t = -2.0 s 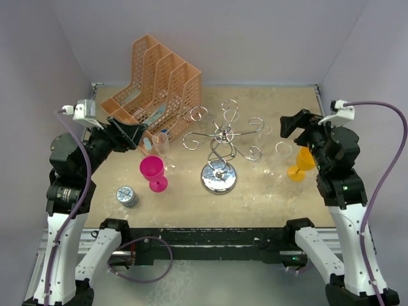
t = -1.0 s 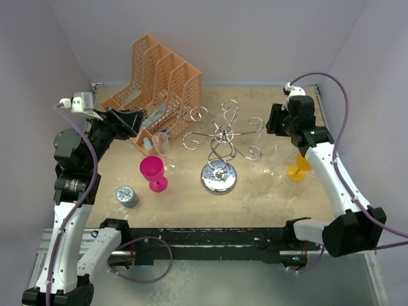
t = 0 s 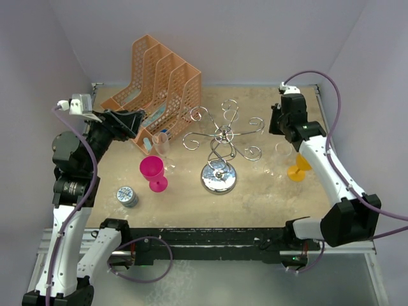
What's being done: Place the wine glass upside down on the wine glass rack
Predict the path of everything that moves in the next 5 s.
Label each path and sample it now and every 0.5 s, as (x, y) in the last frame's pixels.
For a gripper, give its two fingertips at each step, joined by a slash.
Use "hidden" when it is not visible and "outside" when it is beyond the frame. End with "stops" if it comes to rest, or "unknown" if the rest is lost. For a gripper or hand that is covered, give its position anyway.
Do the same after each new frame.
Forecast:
clear champagne flute: (262, 138) (274, 107) (276, 86) (257, 82) (246, 82) (241, 91) (237, 93) (228, 91) (241, 99) (255, 122) (257, 127)
robot's left gripper: (129, 110)/(143, 110) (139, 109)/(151, 108) (159, 96)/(165, 93) (194, 81)/(197, 75) (216, 82)/(217, 75) (215, 77)/(215, 74) (210, 71)/(210, 71) (198, 64)/(198, 64) (219, 55)/(220, 55) (256, 89)/(257, 90) (260, 96)/(261, 96)
robot's right gripper: (273, 125)/(273, 125) (289, 102)/(290, 103) (296, 87)/(296, 87) (287, 85)/(288, 85) (275, 84)/(275, 84) (270, 92)/(270, 92) (263, 100)/(263, 99) (267, 109)/(281, 104) (278, 97)/(299, 85) (262, 105)/(279, 86) (257, 104)/(268, 91)

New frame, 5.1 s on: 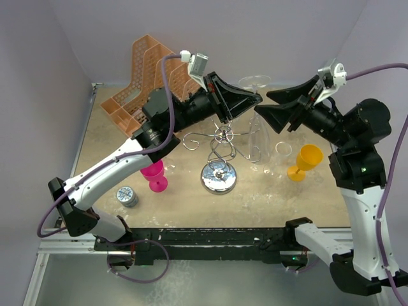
clear champagne flute: (258, 128) (261, 129) (271, 128) (281, 130) (272, 138) (262, 143) (254, 144) (248, 144) (248, 146) (252, 149) (253, 148)
robot's left gripper: (261, 97)/(262, 97) (265, 100)/(265, 100) (260, 97)/(263, 104) (216, 102)/(224, 109) (199, 113)/(210, 116) (186, 111)/(198, 114) (182, 112)/(194, 115) (180, 112)/(193, 115) stops
robot's right gripper: (256, 104)/(267, 92) (252, 109)/(255, 105) (258, 109)/(258, 108) (281, 108)/(281, 108) (273, 124)/(273, 124) (262, 128)/(263, 128) (254, 125)/(255, 125) (243, 129)/(244, 128) (242, 133)/(243, 133) (249, 137)/(250, 137) (253, 131)/(253, 131)

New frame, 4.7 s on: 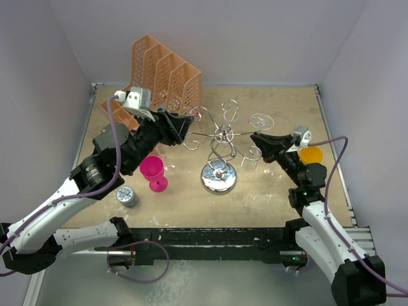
clear champagne flute: (254, 150) (252, 147) (252, 144) stops
clear wine glass: (279, 159) (279, 159) (279, 159) (279, 159) (279, 159) (279, 159) (279, 159) (283, 148) (294, 124) (295, 105) (294, 93)
robot's left gripper: (179, 114)/(192, 117) (176, 114)/(188, 116) (171, 115)/(184, 117) (165, 118)/(178, 121) (162, 120)/(175, 123) (160, 123)/(174, 125) (160, 124)/(173, 127) (161, 124)/(175, 127) (177, 124)/(189, 129) (202, 125)/(211, 133) (229, 99)/(235, 100)
robot's right gripper: (253, 133)/(254, 133) (252, 129)/(252, 129) (246, 133)/(251, 129) (251, 138)/(262, 131) (274, 126)/(286, 130) (280, 139)/(288, 144) (276, 142)/(283, 146) (282, 138)/(282, 138) (293, 118)/(293, 118) (303, 106)/(304, 106) (307, 105)/(307, 105)

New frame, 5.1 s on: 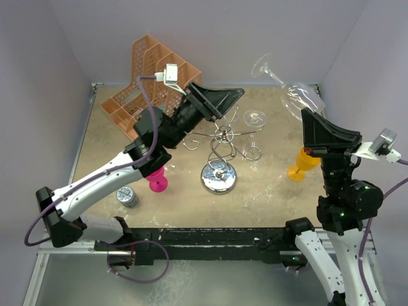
clear wine glass: (293, 93) (282, 97) (271, 98) (254, 95) (244, 105) (238, 122) (240, 125) (242, 129) (245, 133) (241, 133) (234, 126)
robot's left gripper: (237, 91)/(243, 90) (257, 85)/(262, 81) (252, 73)/(252, 73) (232, 62)/(233, 62) (242, 79)/(243, 80) (241, 97)/(242, 97) (247, 105)/(247, 106) (247, 103)/(247, 104) (251, 108)/(251, 109) (249, 111)/(249, 112) (244, 113)/(245, 115)
robot's right gripper: (305, 107)/(306, 107) (298, 111)/(298, 111) (288, 116)/(288, 116) (275, 119)/(285, 108) (267, 144)/(278, 124) (260, 120)/(271, 101) (258, 109)/(264, 91) (249, 120)/(253, 101) (245, 119)/(248, 104) (265, 107)/(274, 87) (264, 85)/(267, 81)

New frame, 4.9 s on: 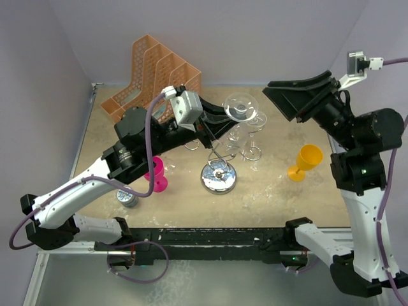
clear wine glass: (236, 128) (219, 112) (194, 110) (177, 112) (159, 100) (161, 96) (172, 97) (171, 105) (168, 117) (167, 125) (161, 137)
robot's left gripper: (245, 113)/(245, 115) (225, 102)/(226, 103) (201, 96)/(202, 97) (182, 102)/(183, 102) (150, 109)/(166, 117) (139, 122)/(153, 122) (150, 115)/(159, 110) (154, 114)/(161, 110) (160, 113)/(164, 110) (161, 113)/(162, 113) (143, 123)/(144, 123)
robot's right gripper: (265, 86)/(269, 81) (247, 84)/(246, 82) (212, 86)/(212, 86) (189, 98)/(189, 98) (169, 94)/(169, 94) (167, 88)/(167, 88) (180, 90)/(180, 90) (178, 98)/(178, 98) (175, 111)/(175, 110) (174, 116)/(175, 114) (200, 108)/(207, 98)

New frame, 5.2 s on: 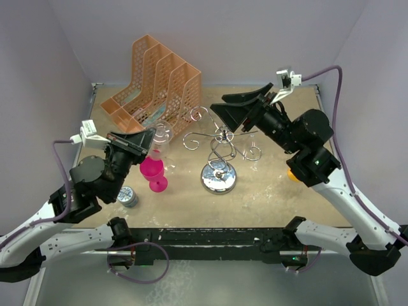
clear wine glass: (158, 143) (181, 158) (200, 159) (194, 151) (188, 145) (183, 149) (186, 157) (194, 155) (198, 155) (192, 157) (190, 157)
robot's left gripper: (155, 129)/(155, 128) (180, 142)/(181, 141) (200, 143)/(201, 142) (198, 133)/(199, 133) (187, 128)/(187, 128) (183, 134)/(183, 134) (187, 140)/(189, 139) (185, 144)/(191, 140) (173, 144)/(179, 141) (141, 129)/(151, 126) (135, 129)/(146, 127)
robot's right gripper: (213, 104)/(223, 95) (219, 104)/(231, 98) (223, 105)/(235, 100) (243, 104)/(252, 99) (239, 106)/(249, 101) (235, 106)/(244, 102) (234, 106)/(242, 103) (231, 109)/(241, 107) (249, 110)/(262, 113) (276, 108)/(293, 118) (300, 124)/(312, 135)

